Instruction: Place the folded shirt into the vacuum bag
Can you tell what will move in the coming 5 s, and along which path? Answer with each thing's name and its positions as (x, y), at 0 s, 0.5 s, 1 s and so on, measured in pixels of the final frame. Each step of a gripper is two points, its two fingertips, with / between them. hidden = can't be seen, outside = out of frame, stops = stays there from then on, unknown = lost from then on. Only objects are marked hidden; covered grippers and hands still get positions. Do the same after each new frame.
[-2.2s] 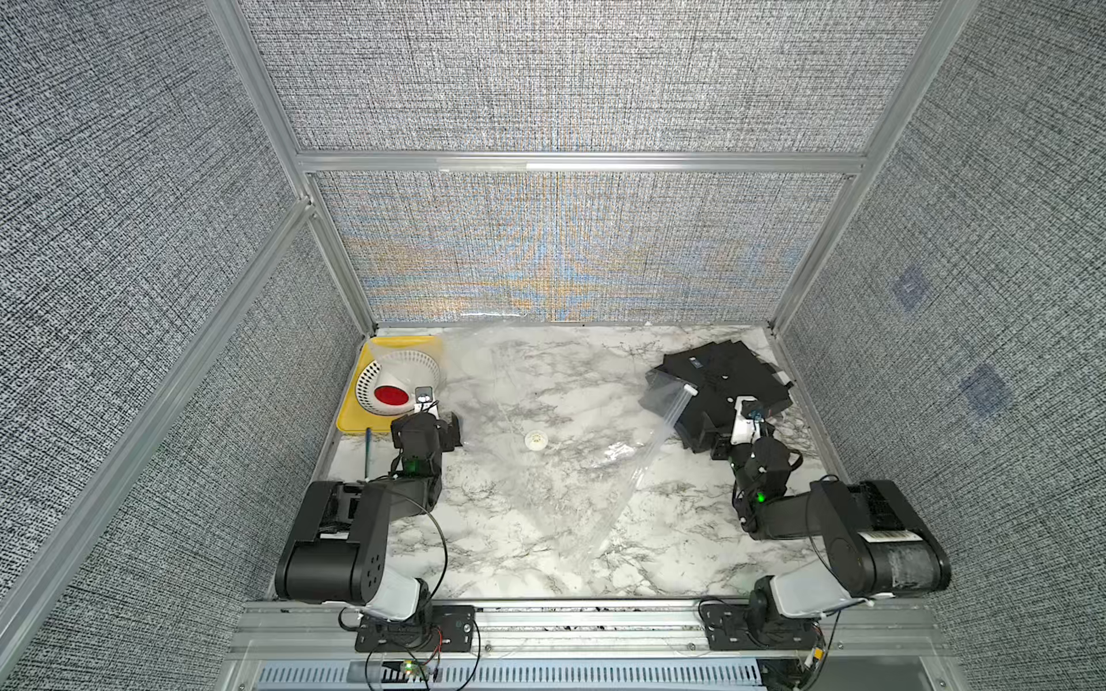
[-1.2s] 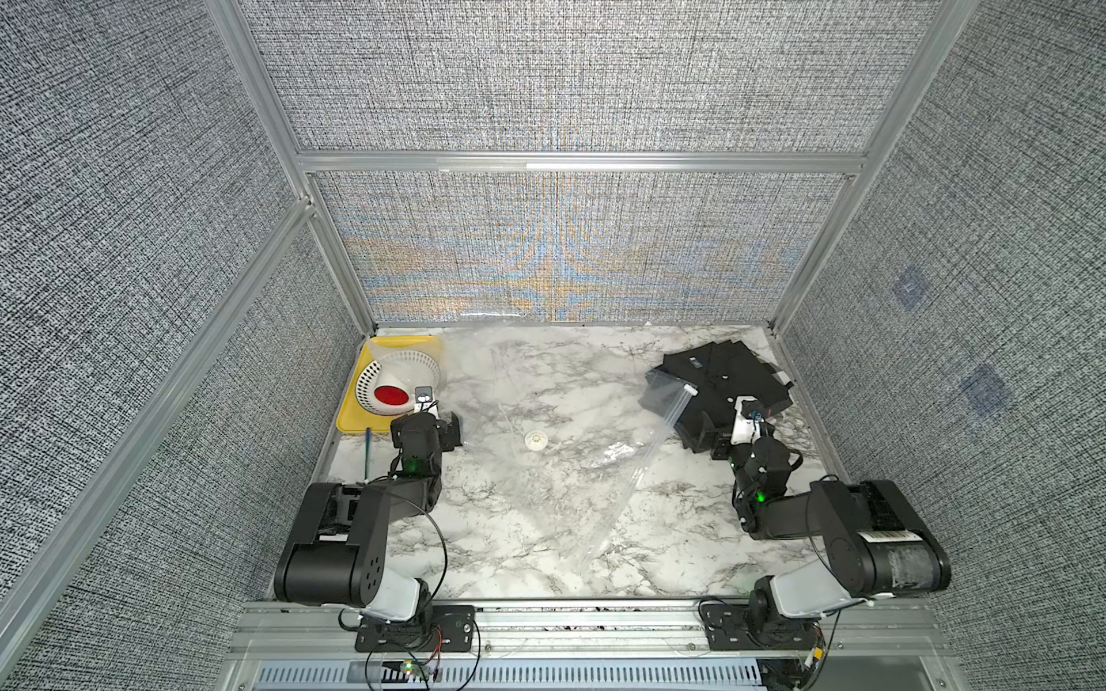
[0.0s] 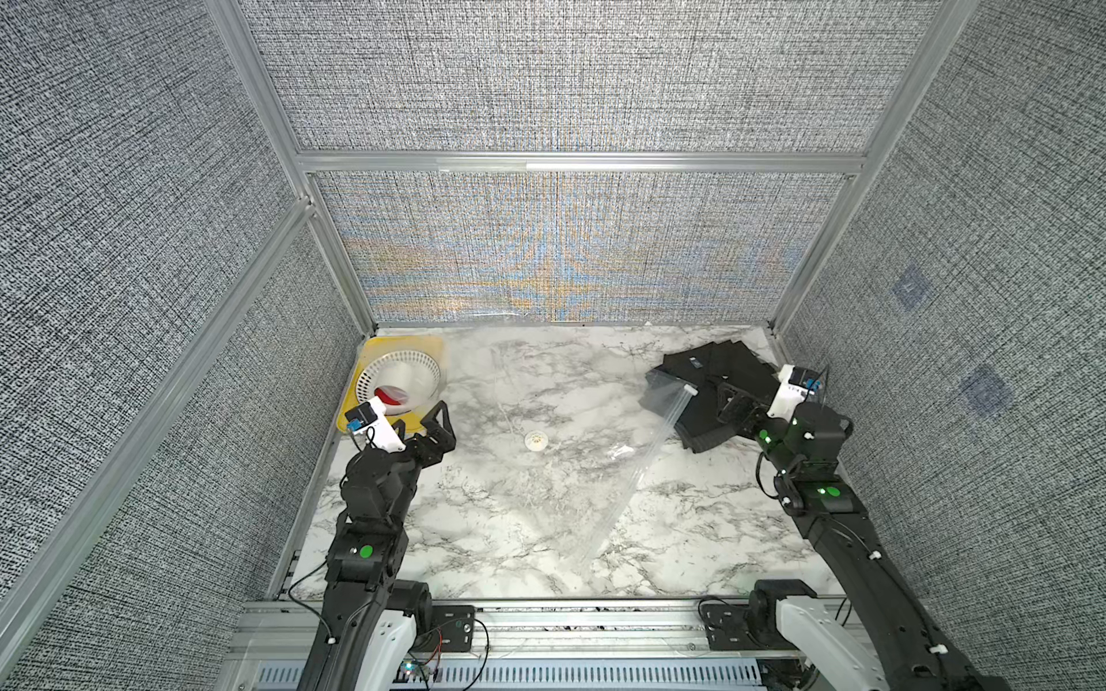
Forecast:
robot's left gripper: (404, 421)/(443, 405) (484, 405)/(523, 397) (573, 420)/(613, 437) (619, 434)/(653, 463) (601, 434)/(637, 457) (603, 446)/(627, 456) (603, 456)/(625, 467) (612, 449)/(640, 468) (607, 441)/(628, 457) (598, 421)/(613, 431) (593, 410)/(594, 410)
robot's right gripper: (722, 384)/(761, 397) (709, 417)/(739, 433) (703, 437)/(724, 456) (693, 459)/(707, 475) (663, 463)/(672, 471) (655, 464)/(663, 471) (645, 454)/(653, 460) (640, 445)/(640, 446) stops

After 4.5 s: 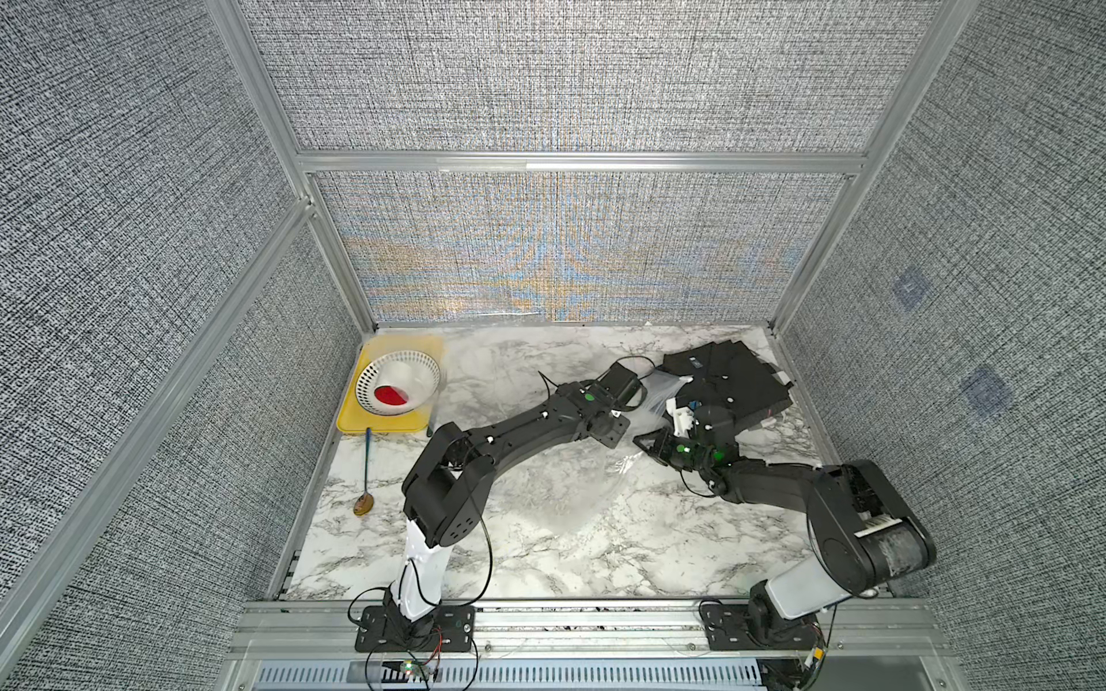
clear plastic vacuum bag: (532, 416) (525, 406) (499, 375) (484, 361) (490, 377) (493, 381) (498, 382) (503, 383) stops
robot's left gripper: (598, 421)/(613, 431) (593, 410)/(594, 410) (535, 333)/(536, 334) (526, 295)/(527, 295) (534, 330)/(534, 330) (531, 321)/(532, 321) (544, 331)/(544, 331) (544, 331)/(544, 331) (551, 329)/(552, 329) stops
robot's right gripper: (634, 439)/(635, 439) (634, 441)/(635, 441) (587, 385)/(588, 385) (578, 382)/(578, 382) (605, 413)/(606, 414) (611, 390)/(615, 391) (611, 403)/(621, 405) (626, 388)/(640, 392) (672, 399)/(692, 408) (676, 411)/(704, 413) (660, 396)/(687, 395)

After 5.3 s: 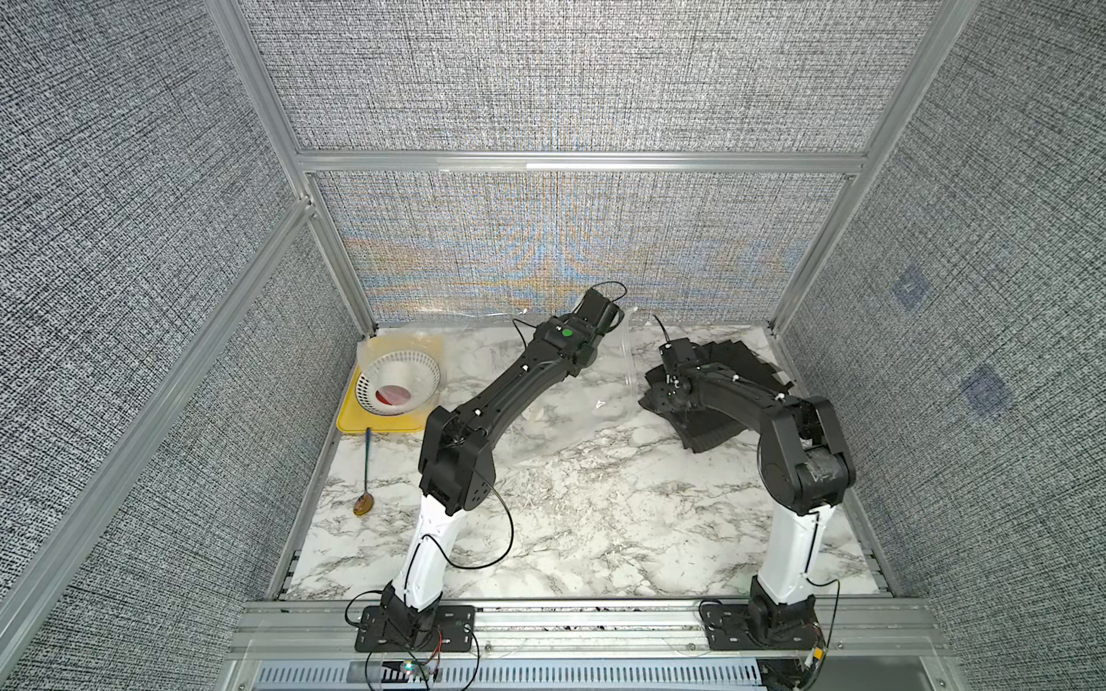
folded black shirt: (712, 390) (715, 391) (717, 392) (713, 396) (709, 401) (710, 401) (710, 401) (710, 401) (705, 401) (696, 401) (679, 397)
robot's left gripper: (555, 336)/(555, 337) (566, 329)/(566, 329) (575, 332)/(575, 332) (580, 339)/(580, 339) (580, 344)/(580, 344) (564, 345)/(564, 345) (553, 343)/(553, 343) (555, 344)/(555, 344) (572, 353)/(572, 353) (595, 360)/(595, 360) (597, 362)/(597, 362)
robot's right gripper: (664, 401)/(689, 400) (679, 398)/(692, 398) (677, 401)/(692, 401) (687, 393)/(689, 393) (673, 429)/(684, 431) (646, 420)/(680, 416) (638, 416)/(672, 408) (656, 408)/(671, 405) (674, 401)/(676, 401) (669, 386)/(671, 387) (644, 372)/(645, 373)

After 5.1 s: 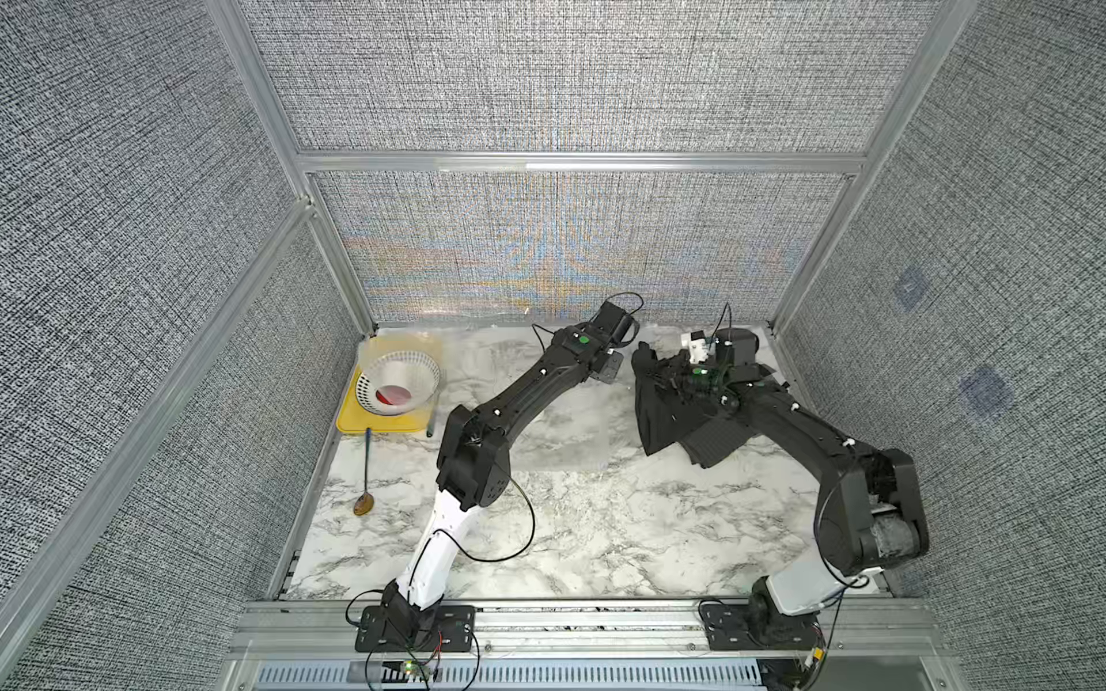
folded black shirt: (676, 396) (657, 396) (644, 395) (637, 397) (634, 398) (630, 396) (631, 396) (632, 396) (631, 396) (629, 396) (616, 398)
robot's left gripper: (597, 363)/(597, 363) (604, 365)/(604, 365) (610, 372)/(610, 372) (606, 365)/(606, 365) (607, 372)/(607, 372) (609, 376)/(609, 376) (608, 375)/(608, 375) (611, 377)/(611, 377) stops
robot's right gripper: (642, 370)/(642, 371) (622, 368)/(623, 370) (610, 353)/(614, 363) (620, 352)/(640, 368) (602, 414)/(623, 418) (603, 413)/(612, 414) (584, 404)/(590, 406) (660, 393)/(679, 401) (679, 406)/(700, 418) (663, 397)/(674, 405) (641, 402)/(642, 403)

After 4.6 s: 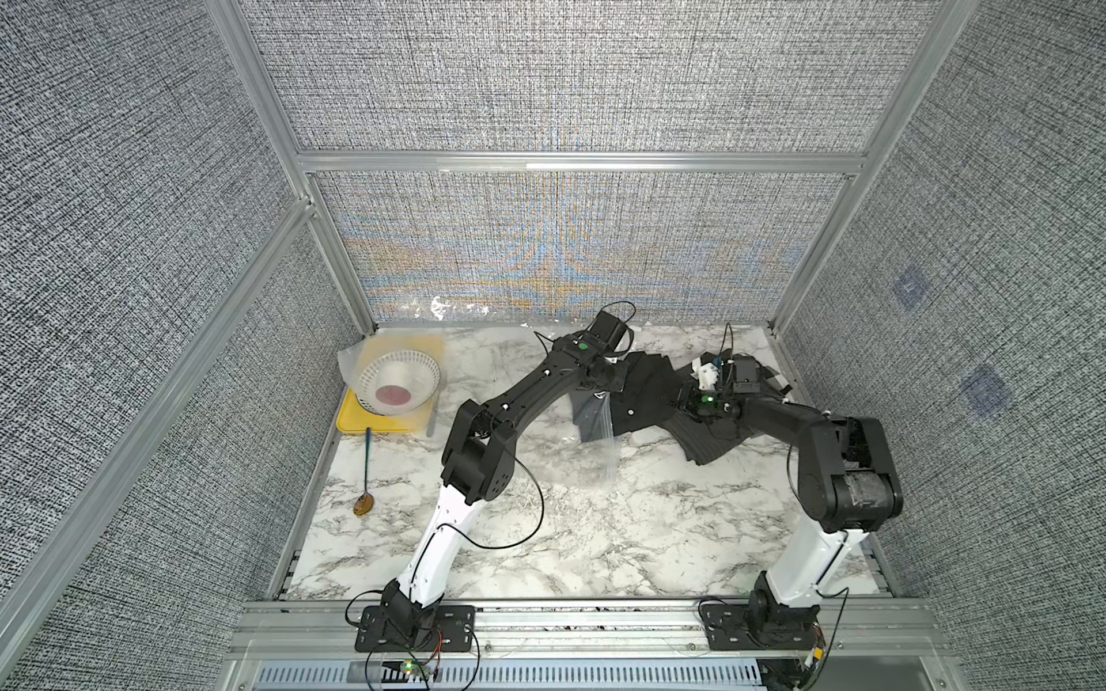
folded black shirt: (629, 396) (613, 398) (596, 409) (586, 412) (582, 414) (582, 416) (571, 409) (563, 405) (556, 401) (547, 393) (538, 385)
robot's right gripper: (662, 398)/(670, 403) (636, 398)/(637, 399) (615, 418)/(616, 419) (594, 427)/(598, 432) (626, 429)/(651, 444) (625, 436)/(640, 446) (616, 400)/(617, 401) (596, 413)/(597, 413) (583, 406)/(583, 406) (581, 400)/(581, 400) (567, 382)/(567, 383)

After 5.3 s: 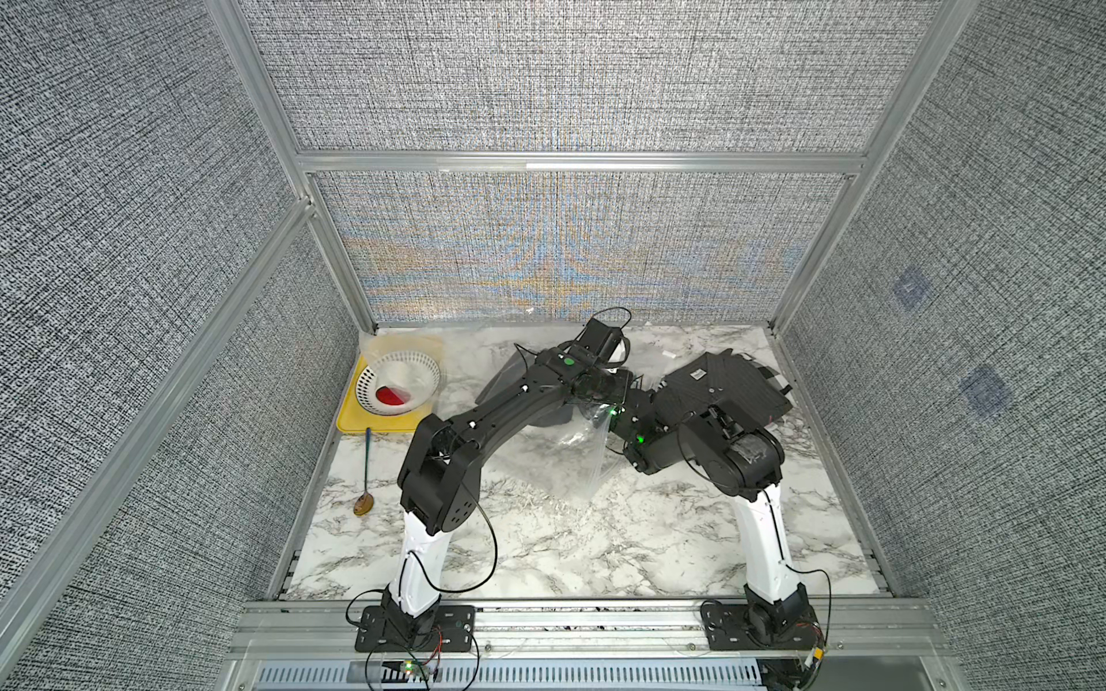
clear plastic vacuum bag: (508, 397) (512, 389) (520, 389) (517, 386) (513, 383) (522, 381) (527, 378) (527, 375) (529, 377) stops
folded black shirt: (536, 384) (541, 385) (524, 371) (507, 364) stops
robot's left gripper: (625, 394)/(625, 394) (626, 369)/(626, 369) (636, 380)/(636, 380) (640, 382)/(640, 382) (617, 372)/(617, 372) (614, 375)/(614, 375) (610, 364)/(610, 364) (594, 358)/(594, 358) (591, 358)/(591, 358) (591, 363)/(591, 363) (588, 369)/(588, 369)
robot's right gripper: (569, 386)/(570, 387) (569, 390)/(569, 391) (554, 371)/(554, 372) (534, 359)/(534, 360) (521, 353)/(522, 357) (536, 372)/(547, 387) (546, 384)/(557, 401) (555, 386)/(568, 403) (580, 414)/(599, 425) (601, 422)/(623, 430) (651, 420)/(673, 432)

